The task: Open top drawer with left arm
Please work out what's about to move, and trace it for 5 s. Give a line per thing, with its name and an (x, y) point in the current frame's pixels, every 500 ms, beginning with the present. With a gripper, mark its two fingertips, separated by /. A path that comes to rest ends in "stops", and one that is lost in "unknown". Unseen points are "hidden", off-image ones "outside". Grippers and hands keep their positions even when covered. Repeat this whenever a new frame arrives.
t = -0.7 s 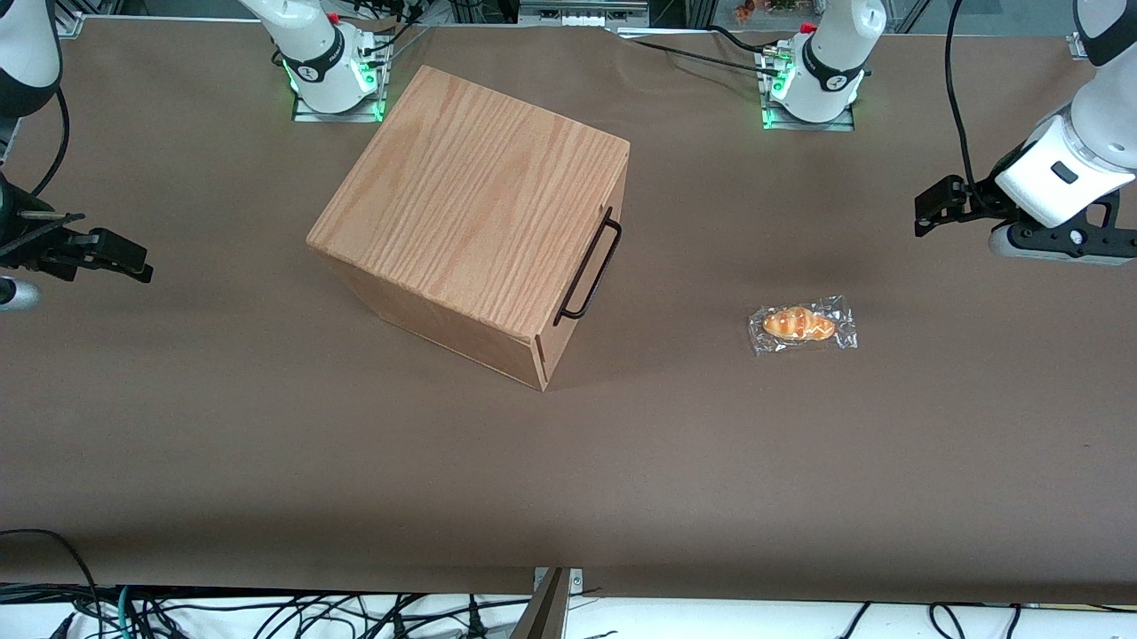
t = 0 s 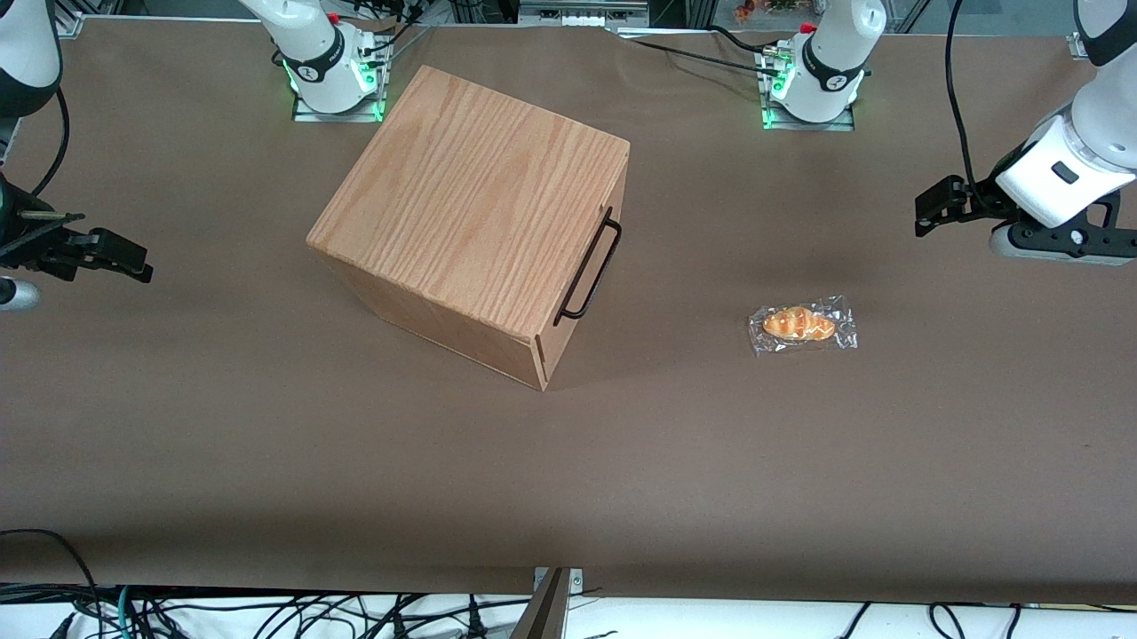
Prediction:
wooden top drawer with black handle: (512, 241) (512, 241) (512, 241) (512, 241) (512, 241) (512, 241) (512, 241) (512, 241) (512, 241) (513, 242) (533, 250)
gripper: (920, 230)/(991, 235) (920, 227)/(991, 233) (901, 221)/(971, 229) (892, 218)/(961, 227) (810, 211)/(873, 230) (678, 250)/(731, 277) (617, 265)/(667, 293) (598, 264)/(645, 292) (588, 267)/(635, 295) (596, 274)/(643, 302) (612, 283)/(660, 311)

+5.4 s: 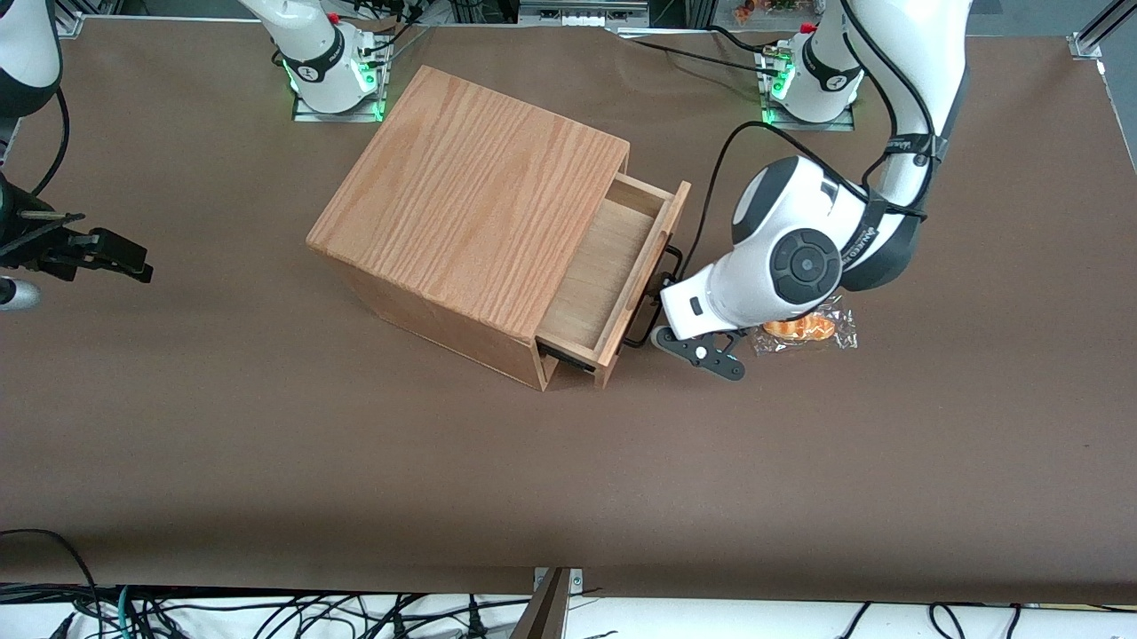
wooden top drawer with black handle: (572, 264) (598, 275) (625, 285) (650, 295) stops
gripper: (656, 301)/(705, 326) (690, 316)/(740, 340) (734, 333)/(784, 357) (733, 332)/(783, 356) (730, 318)/(779, 341) (737, 294)/(787, 320) (855, 279)/(921, 303) (908, 265)/(984, 284) (926, 253)/(1000, 267) (921, 238)/(993, 250) (920, 237)/(992, 248)

